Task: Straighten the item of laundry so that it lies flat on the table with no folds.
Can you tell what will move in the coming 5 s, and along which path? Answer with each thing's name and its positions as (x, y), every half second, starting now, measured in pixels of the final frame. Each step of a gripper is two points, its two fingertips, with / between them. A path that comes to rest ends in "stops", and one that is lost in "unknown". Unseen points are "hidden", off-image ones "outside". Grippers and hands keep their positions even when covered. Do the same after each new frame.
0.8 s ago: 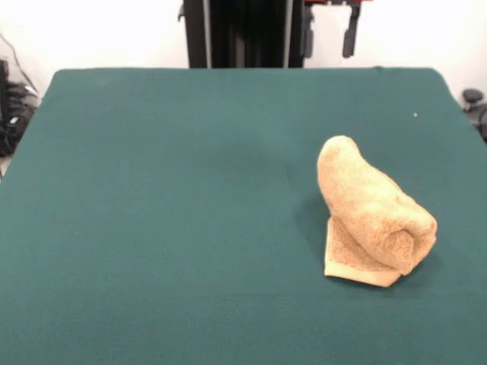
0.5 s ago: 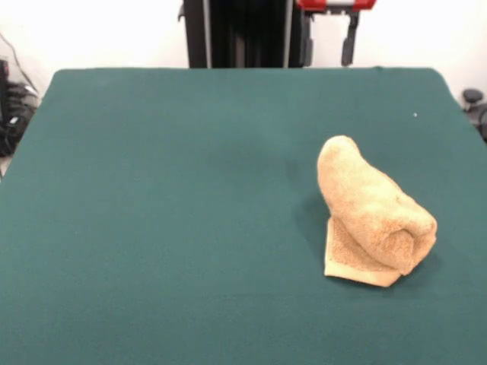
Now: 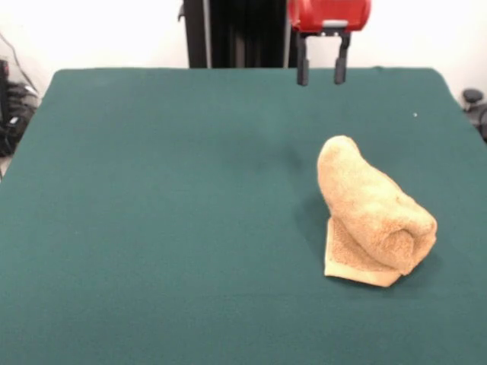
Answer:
gripper: (336, 77)/(309, 78) (320, 92)/(292, 93) (316, 120)/(286, 123) (322, 126)/(291, 131) (346, 143)/(312, 150) (348, 154)/(310, 161) (341, 164)/(301, 170) (330, 186)/(291, 192) (329, 192)/(290, 198) (313, 194)/(274, 200) (284, 205)/(245, 211)

